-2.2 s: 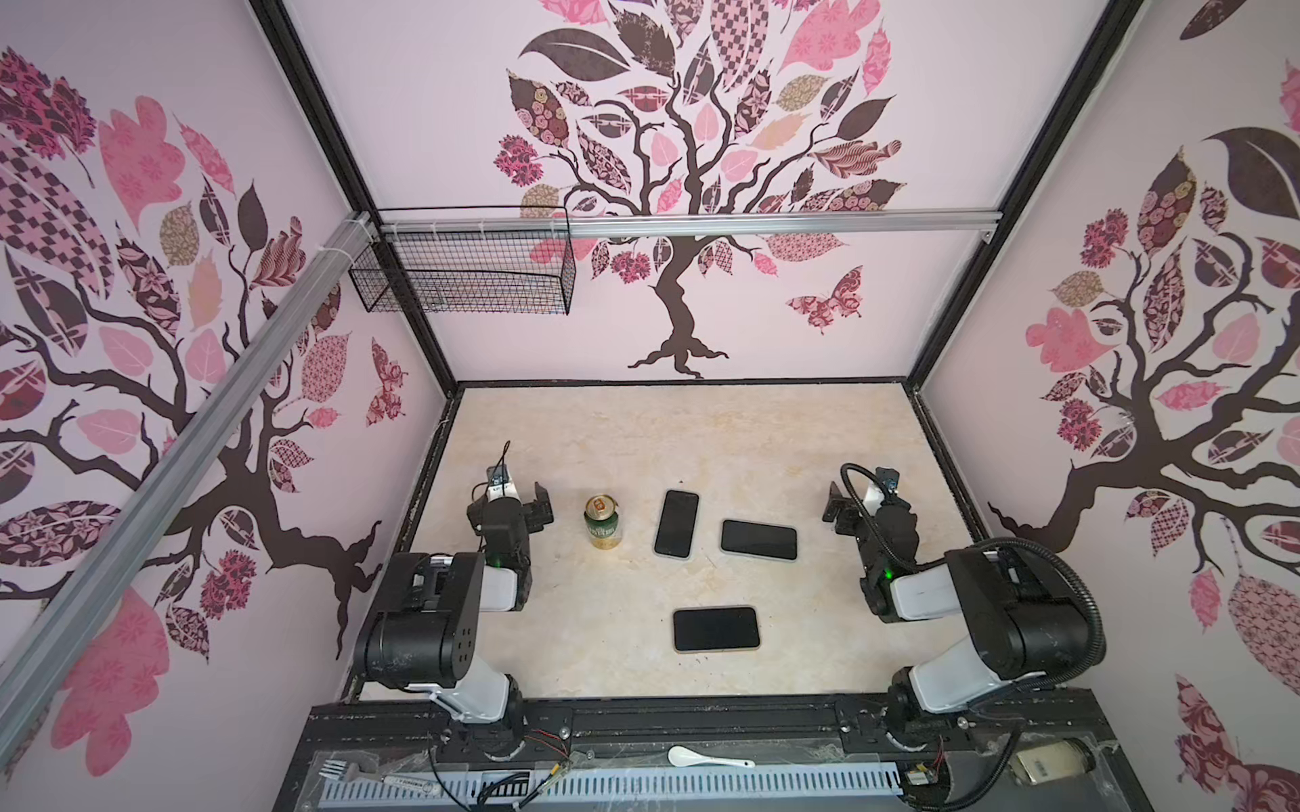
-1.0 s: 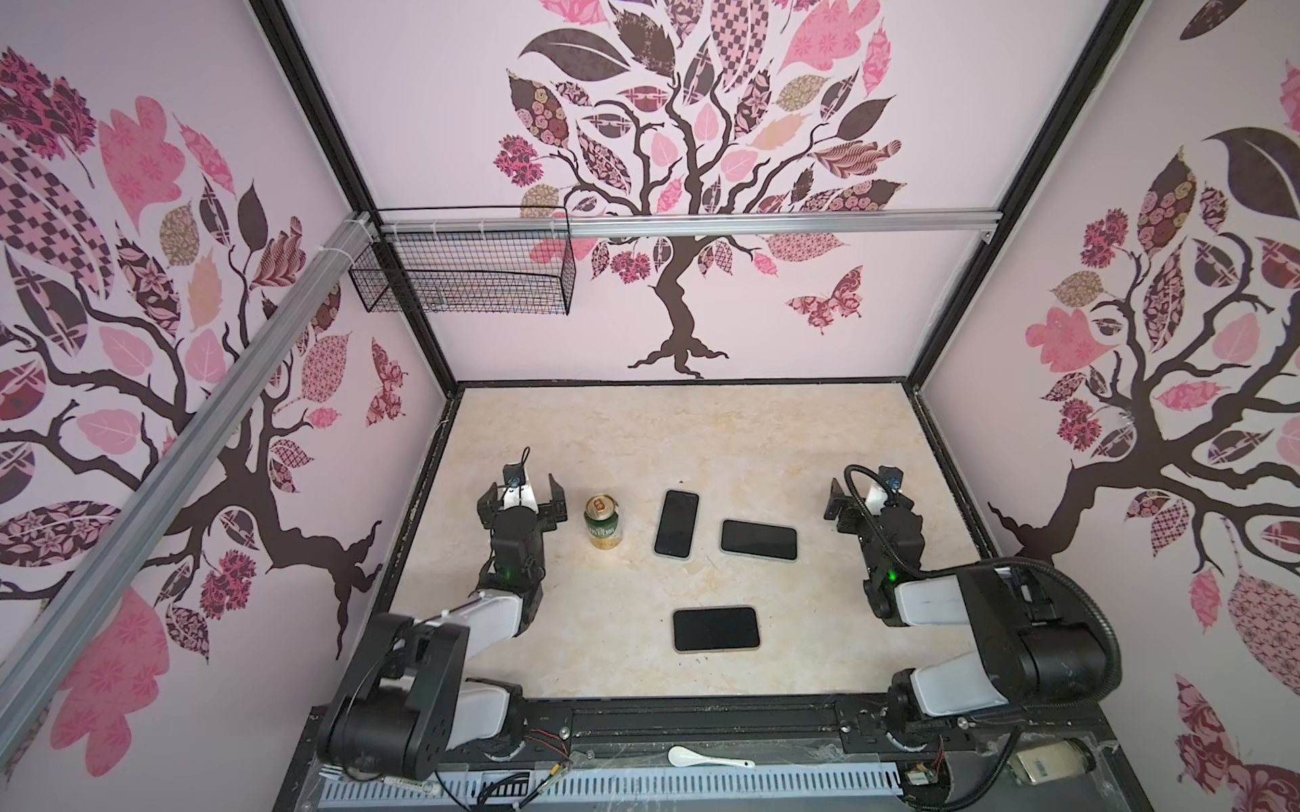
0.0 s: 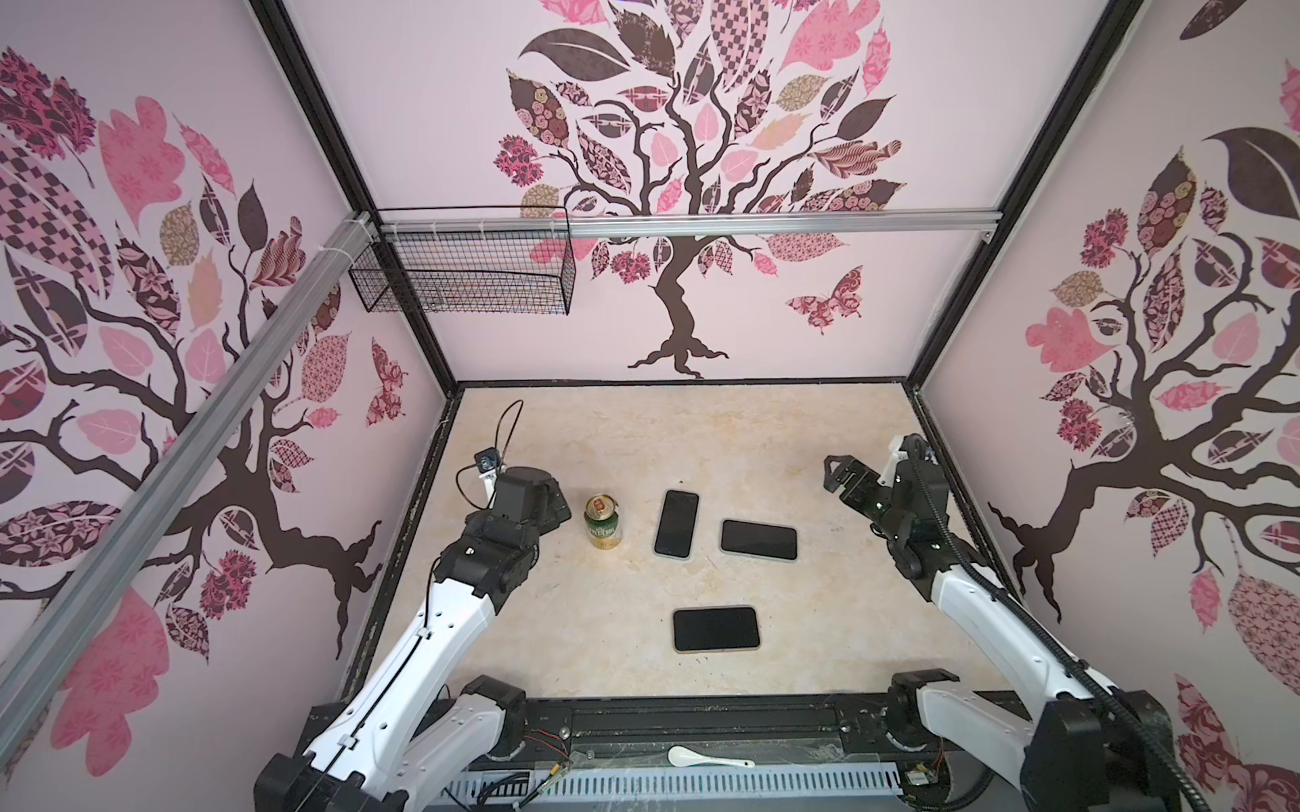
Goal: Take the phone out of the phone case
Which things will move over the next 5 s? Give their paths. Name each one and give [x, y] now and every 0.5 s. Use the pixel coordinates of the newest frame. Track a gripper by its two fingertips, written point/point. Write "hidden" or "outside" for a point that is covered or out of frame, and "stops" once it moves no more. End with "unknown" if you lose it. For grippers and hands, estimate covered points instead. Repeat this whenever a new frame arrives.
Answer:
black phone in pink case: [717, 627] [717, 627] [717, 627] [717, 627] [716, 630] [713, 636] [710, 642] [710, 644] [719, 628] [731, 601] [731, 601]
robot's left gripper: [496, 511]/[550, 487] [583, 546]/[640, 548] [597, 579]/[650, 576] [564, 572]/[609, 553] [559, 582]/[605, 562] [554, 584]/[601, 563] [549, 584]/[596, 563] [534, 584]/[577, 555] [535, 585]/[578, 556] [567, 590]/[615, 572] [561, 580]/[607, 557]
robot's right gripper: [829, 459]/[865, 482] [758, 518]/[800, 524] [748, 586]/[791, 583] [710, 627]/[749, 602] [698, 623]/[736, 595] [700, 632]/[736, 603] [698, 660]/[730, 624] [698, 668]/[729, 626] [705, 655]/[732, 624] [715, 610]/[750, 593] [706, 607]/[749, 584]

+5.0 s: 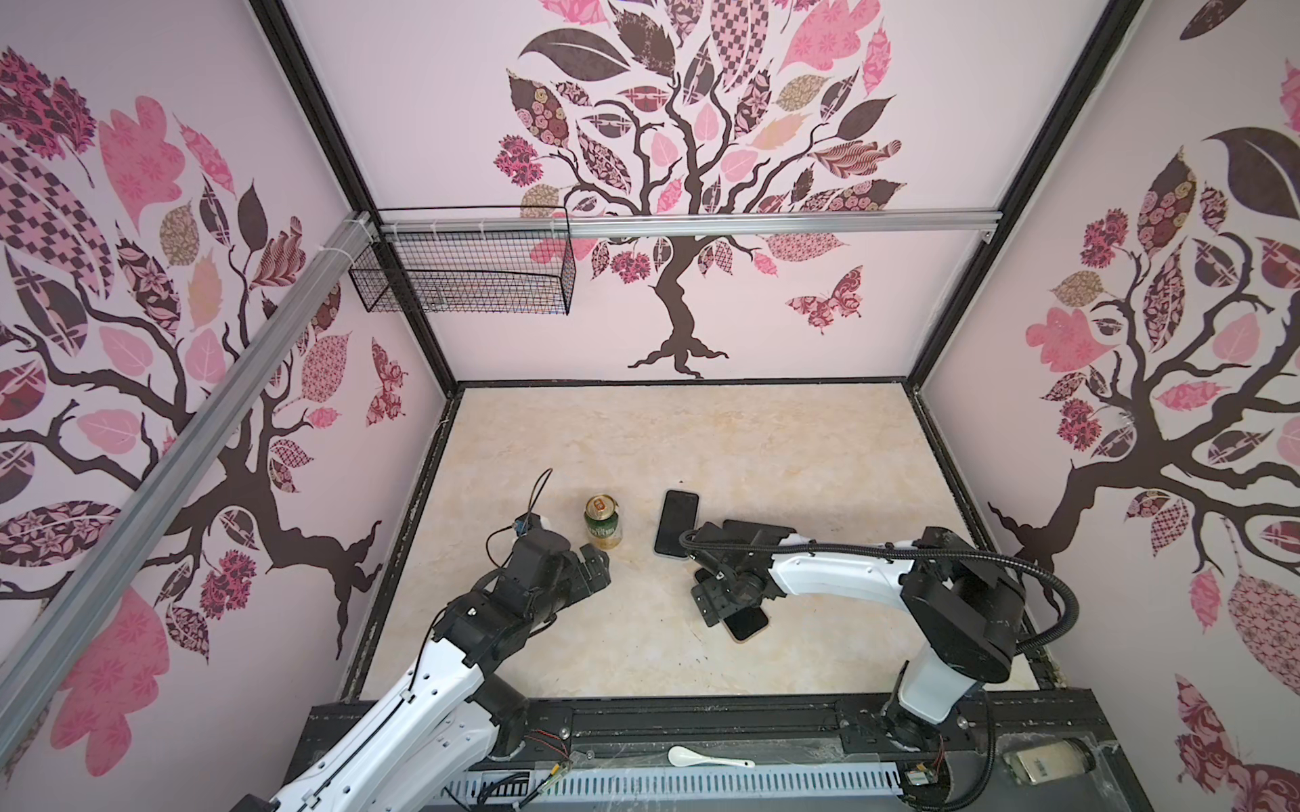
black phone in pink case: [731, 601] [731, 602] [731, 603] [736, 601] [743, 592] [735, 584] [727, 577] stops
robot's left gripper: [561, 580]/[607, 557] [550, 582]/[594, 556] [553, 584]/[598, 559] [560, 582]/[604, 559] [618, 578]/[661, 573] [652, 591]/[688, 592] [683, 596]/[713, 600] [696, 593]/[717, 596] [702, 593]/[717, 596] stops
robot's right gripper: [706, 607]/[749, 584] [694, 588]/[735, 565] [699, 590]/[733, 569] [701, 587]/[733, 569] [722, 558]/[756, 560] [725, 547]/[752, 563] [723, 536]/[745, 559] [721, 530]/[741, 554] [721, 526]/[739, 551] [722, 534]/[741, 559] [722, 534]/[737, 561]

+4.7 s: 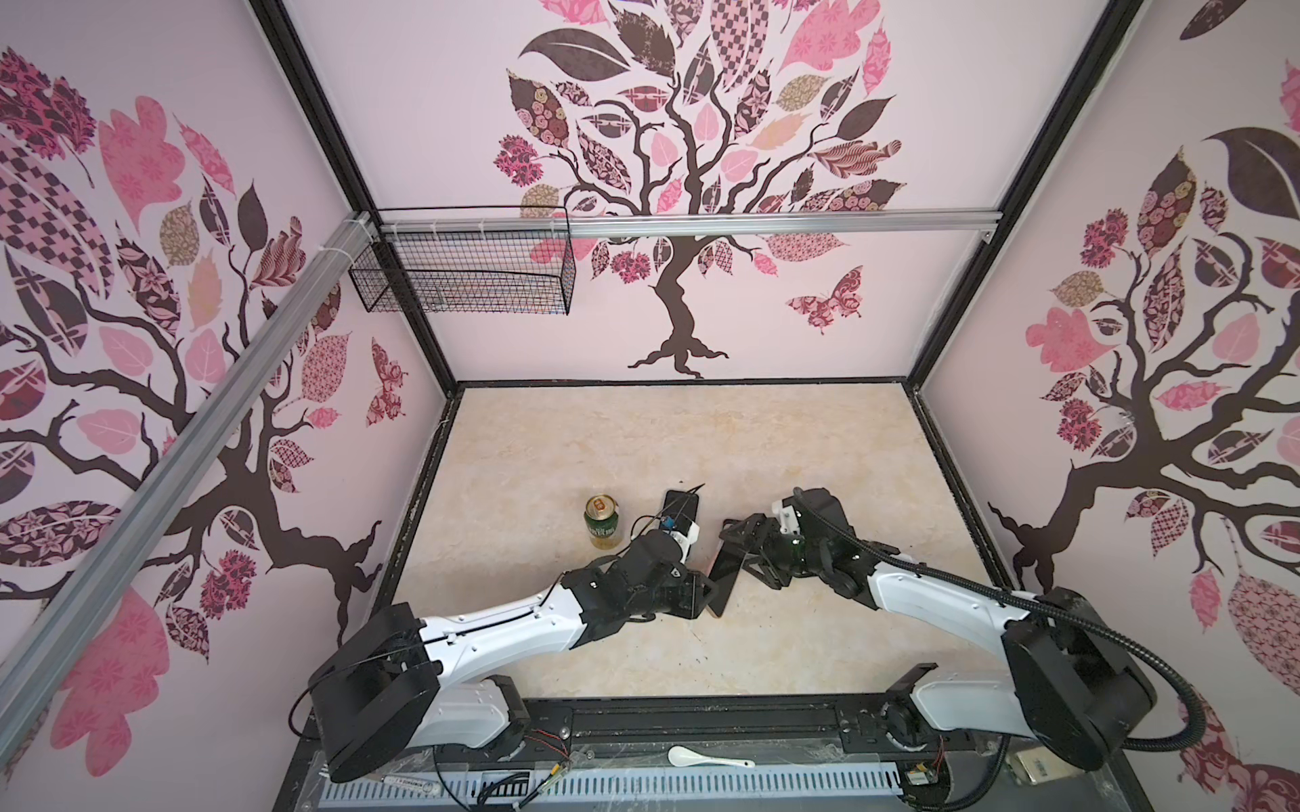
black phone in pink case: [723, 577] [719, 572] [717, 570] [687, 548] [660, 521] [636, 507] [653, 517] [681, 535] [691, 547] [686, 554] [681, 556]
robot's left gripper: [707, 588]/[718, 590] [708, 588]/[716, 590] [704, 584]/[710, 585] [678, 560]/[684, 561] [649, 544]/[656, 545] [623, 532]/[629, 533] [632, 542]/[637, 545] [655, 548]/[658, 554] [664, 555]/[665, 562] [654, 560]/[656, 568] [652, 560]/[653, 568]
robot's right gripper: [722, 536]/[740, 562] [721, 532]/[736, 560] [722, 527]/[740, 561] [750, 491]/[777, 507] [743, 499]/[779, 484] [721, 532]/[749, 506] [717, 539]/[736, 503] [734, 549]/[742, 511] [746, 578]/[743, 538] [740, 568]/[734, 533] [736, 571]/[730, 542]

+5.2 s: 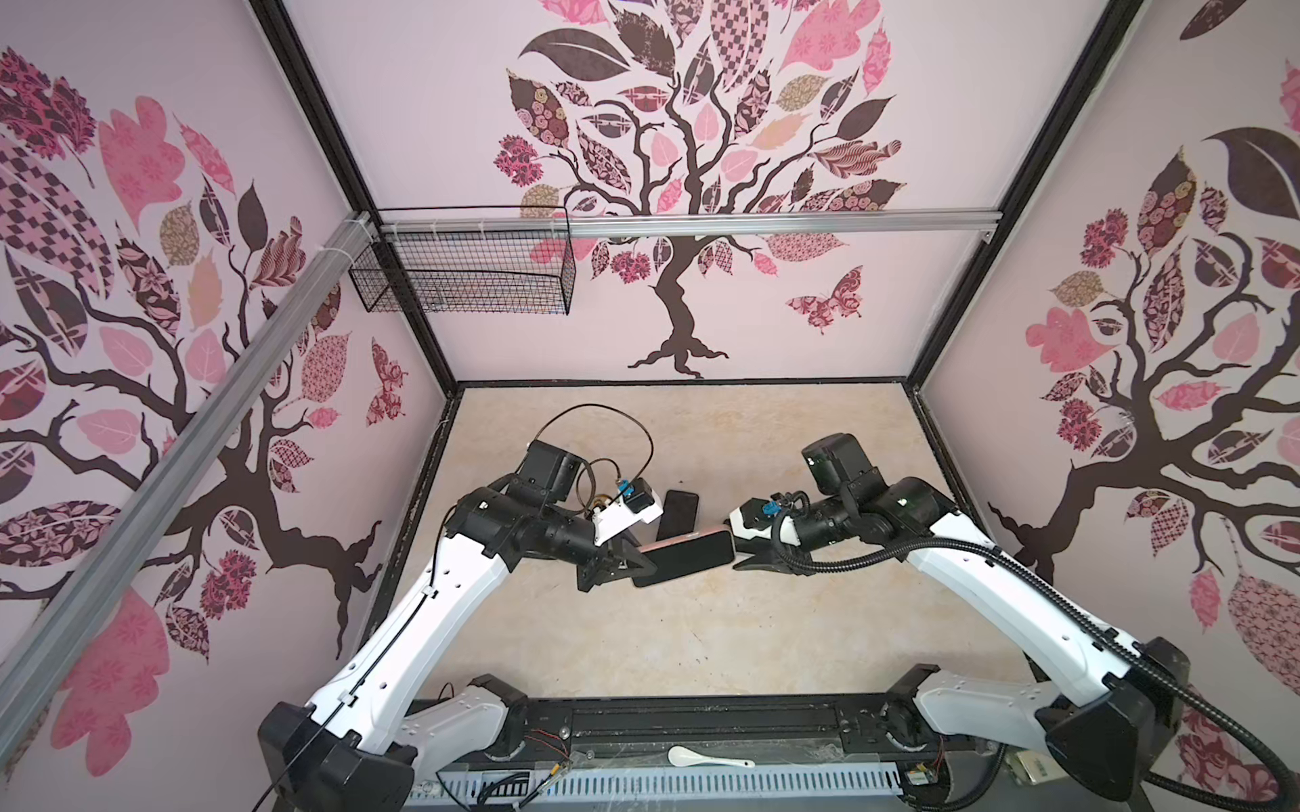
robot's left gripper: [651, 561]/[653, 569] [652, 556]/[653, 563] [652, 557]/[653, 564] [651, 558]/[653, 565] [651, 557]/[653, 564] [654, 548]/[655, 555] stops

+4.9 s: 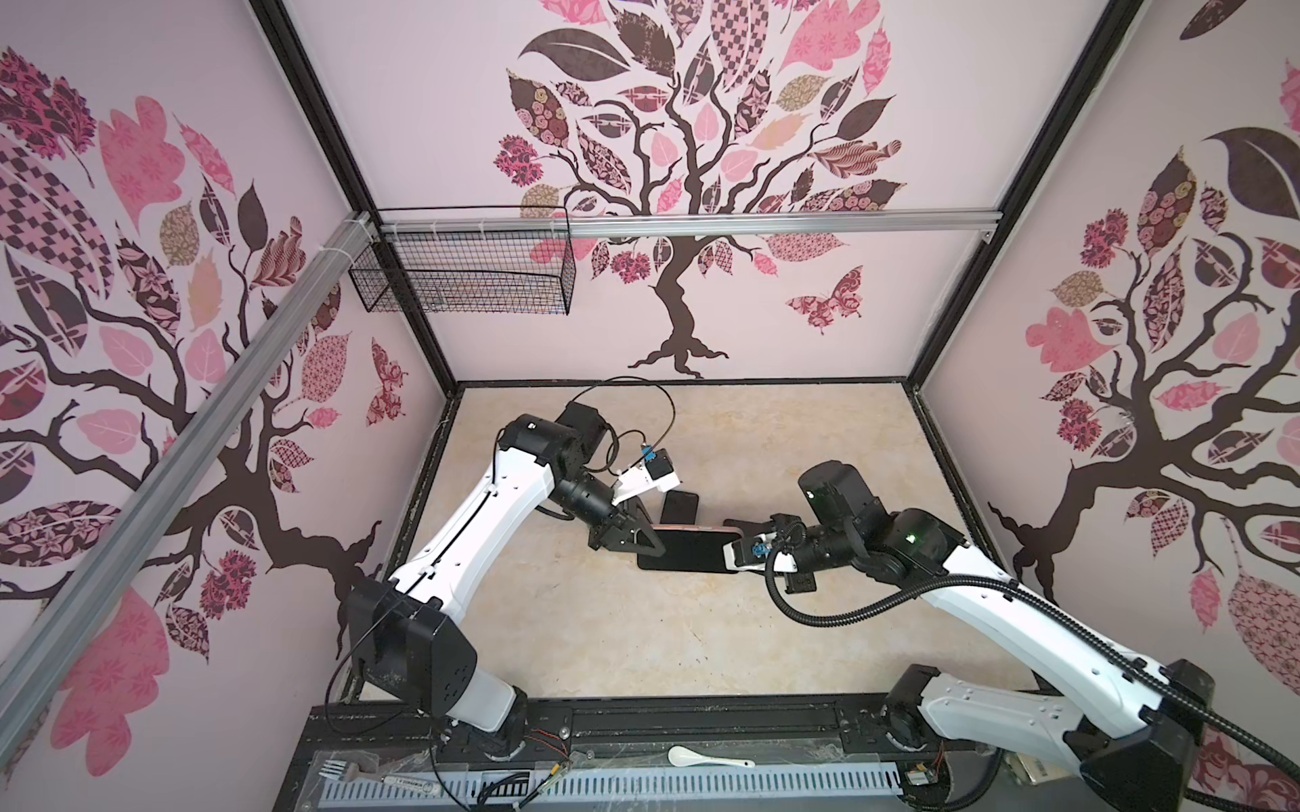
black phone in pink case: [689, 550] [689, 554] [688, 537] [681, 510] stops
robot's left gripper: [660, 544]/[661, 549] [661, 547]/[662, 553] [655, 529]/[656, 535] [647, 517]/[650, 523] [656, 515]/[658, 522] [658, 518]/[660, 525] [660, 520]/[661, 527] [660, 523]/[662, 530] [661, 523]/[663, 530] [673, 532]/[674, 539] [660, 512]/[662, 520]
robot's right gripper: [735, 569]/[734, 562] [729, 544]/[729, 543] [746, 521]/[748, 512] [745, 537]/[758, 505] [738, 533]/[746, 496] [741, 533]/[748, 497] [737, 535]/[742, 501] [741, 526]/[749, 495] [738, 527]/[745, 497] [726, 536]/[731, 508] [744, 531]/[753, 500]

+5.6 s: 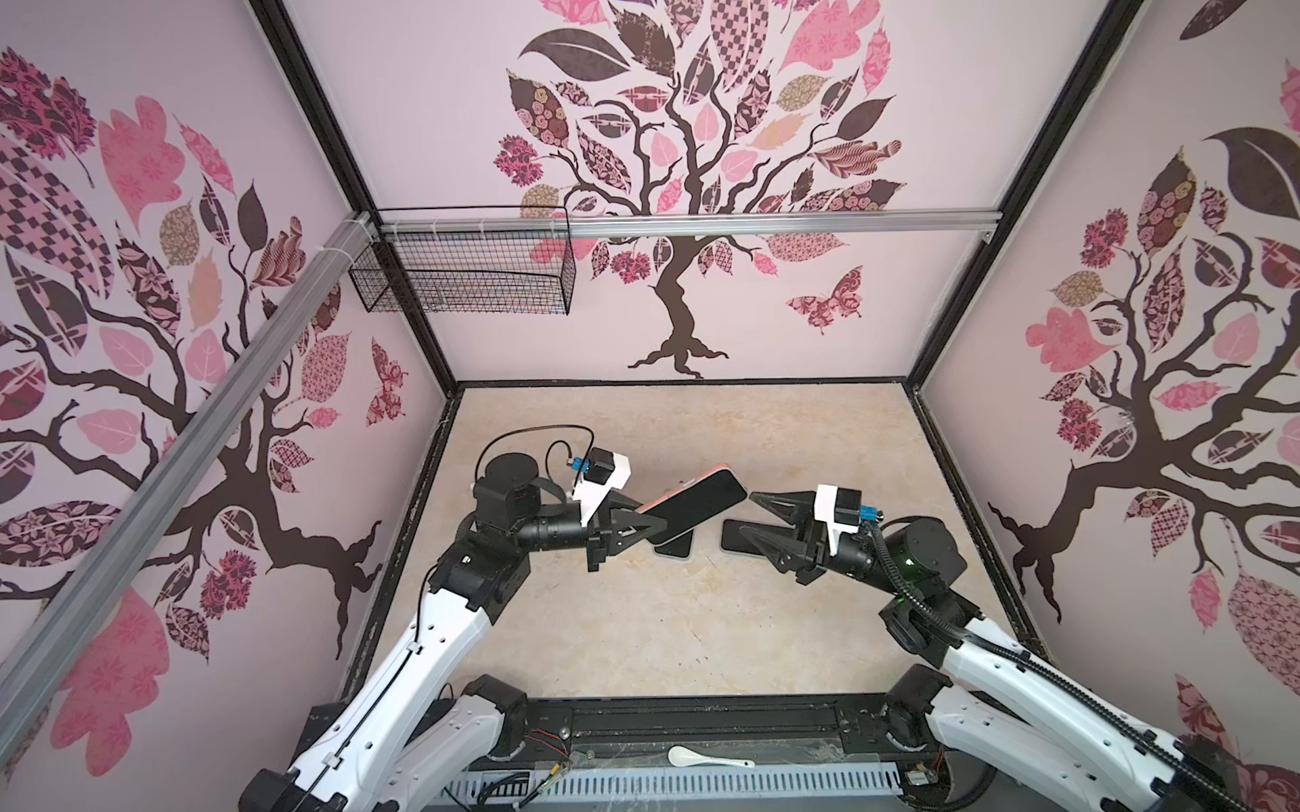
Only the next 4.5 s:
robot's left gripper: [664, 516]/[665, 523] [666, 518]/[667, 525] [667, 519]/[669, 526] [672, 533]/[673, 540] [671, 541]/[672, 547] [669, 547]/[670, 553] [677, 548]/[677, 555] [670, 526]/[673, 533] [662, 521]/[665, 529] [663, 515]/[665, 524]
robot's right gripper: [742, 528]/[750, 497] [741, 529]/[748, 498] [740, 527]/[749, 497] [737, 521]/[746, 492] [733, 524]/[740, 494] [726, 522]/[732, 495] [717, 546]/[720, 520] [743, 538]/[753, 500] [746, 533]/[759, 490] [740, 532]/[752, 488]

